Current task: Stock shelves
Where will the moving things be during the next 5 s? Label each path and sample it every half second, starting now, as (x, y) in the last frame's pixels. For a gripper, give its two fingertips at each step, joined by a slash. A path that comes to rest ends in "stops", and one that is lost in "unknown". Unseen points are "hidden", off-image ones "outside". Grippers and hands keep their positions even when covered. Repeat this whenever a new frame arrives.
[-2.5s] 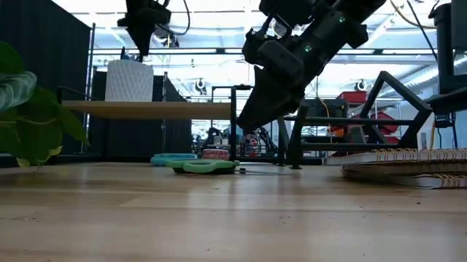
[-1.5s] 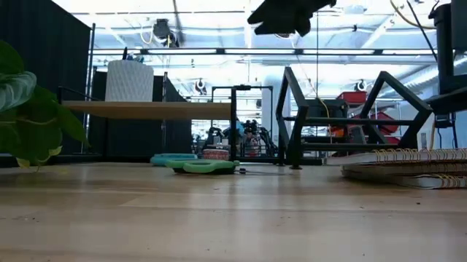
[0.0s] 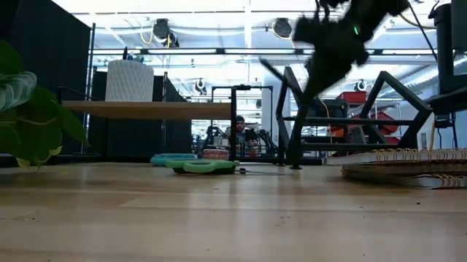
black pen: (285, 81) (320, 139) (321, 161) (317, 170) stops
left gripper: outside outside outside outside outside outside (136, 15)/(147, 18) (131, 25)/(142, 28) (126, 36)/(137, 38) (119, 46)/(130, 50) (120, 55)/(129, 57)
right gripper: (301, 98)/(304, 101) (339, 150)/(343, 153) (341, 152)/(346, 156) (318, 103)/(321, 106) (282, 79)/(285, 90) (276, 41)/(277, 55) (269, 35)/(270, 50) (273, 39)/(274, 55) (277, 42)/(277, 58) stops

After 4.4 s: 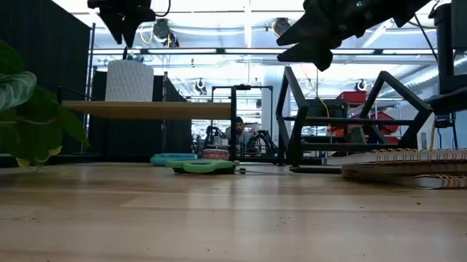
black pen: (120, 74) (120, 74) (120, 74) (139, 44) (158, 14) (208, 1) hidden hidden (312, 122) (314, 161) (315, 171)
left gripper: (119, 44)/(130, 48) (120, 55)/(130, 57) (123, 56)/(127, 56) outside outside outside outside outside (217, 23)/(220, 21) (216, 41)/(219, 39) (226, 42)/(230, 39)
right gripper: (277, 42)/(277, 58) (277, 42)/(277, 58) (277, 42)/(277, 58) (275, 30)/(275, 46) (274, 19)/(274, 35) (269, 6)/(269, 18) (269, 0)/(269, 5) (277, 9)/(277, 14) (325, 119)/(328, 122) (339, 160)/(344, 163) (324, 105)/(327, 107)

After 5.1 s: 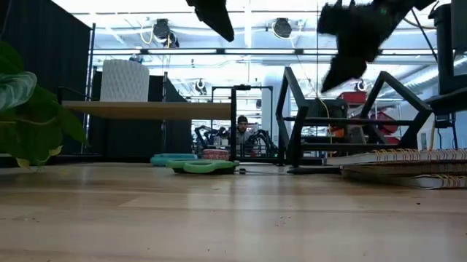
left gripper: (229, 41)/(233, 39) (188, 45)/(194, 44) (148, 48)/(155, 49) (128, 53)/(135, 54) (126, 57)/(133, 57) (126, 57)/(133, 57) (126, 43)/(133, 43) (126, 48)/(132, 48) (129, 58)/(134, 58) stops
right gripper: (320, 90)/(323, 92) (300, 83)/(302, 92) (280, 77)/(281, 92) (272, 74)/(272, 91) stops

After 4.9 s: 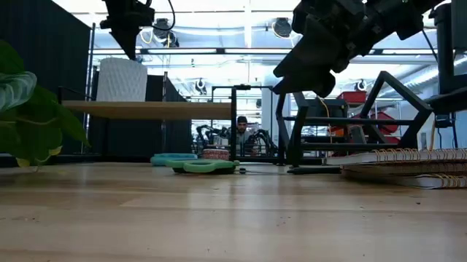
blue pen: (124, 77) hidden hidden hidden hidden hidden (120, 67) (125, 41) (139, 11) (169, 1) (210, 0)
left gripper: (132, 60)/(135, 60) (134, 49)/(137, 48) (137, 45)/(142, 45) (136, 56)/(144, 56) (135, 63)/(143, 64) (136, 63)/(141, 63) (133, 54)/(137, 53) (131, 22)/(136, 21) outside outside outside
right gripper: (274, 73)/(273, 91) (274, 73)/(273, 91) (274, 75)/(274, 92) (276, 77)/(275, 94) (276, 77)/(275, 94) (276, 77)/(275, 94) (274, 74)/(274, 92) (269, 72)/(270, 90) (265, 41)/(265, 60) (262, 10)/(260, 24) (258, 0)/(257, 6)

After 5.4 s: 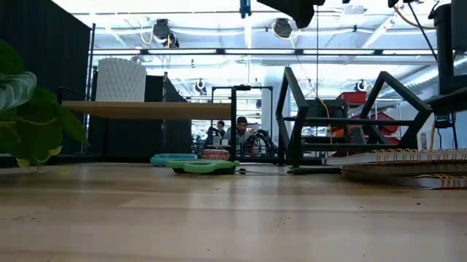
blue pen: (244, 0) (272, 0) (301, 84) (305, 115) (308, 157) (308, 168) stops
left gripper: outside outside (190, 8)/(216, 13) (184, 15)/(213, 19) (171, 33)/(205, 35) (160, 29)/(199, 33) (155, 5)/(195, 16) (146, 24)/(174, 31) (137, 43)/(153, 46) (130, 55)/(141, 57) (129, 59)/(140, 62)
right gripper: (258, 0)/(257, 0) (260, 0)/(259, 1) (293, 60)/(294, 64) (329, 133)/(333, 136) (336, 161)/(342, 163) (319, 121)/(321, 129) (290, 46)/(284, 64) (281, 49)/(276, 71) (273, 53)/(268, 77) (268, 55)/(263, 81) (268, 55)/(263, 81)

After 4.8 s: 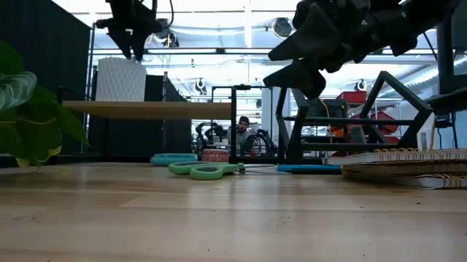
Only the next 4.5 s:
gray pen: (125, 76) (124, 76) (122, 76) (124, 68) (154, 36) (184, 4) (243, 0) (271, 8) (284, 60) (311, 136)
left gripper: (128, 59)/(139, 61) (131, 59)/(141, 64) (136, 62)/(139, 62) (136, 55)/(139, 55) outside outside outside outside outside (203, 4)/(239, 12)
right gripper: (268, 55)/(263, 81) (268, 55)/(263, 81) (268, 55)/(263, 81) (267, 52)/(263, 77) (264, 27)/(260, 46) (261, 2)/(256, 15) (261, 0)/(258, 6) (264, 9)/(263, 16) (298, 76)/(301, 80) (334, 149)/(338, 151)

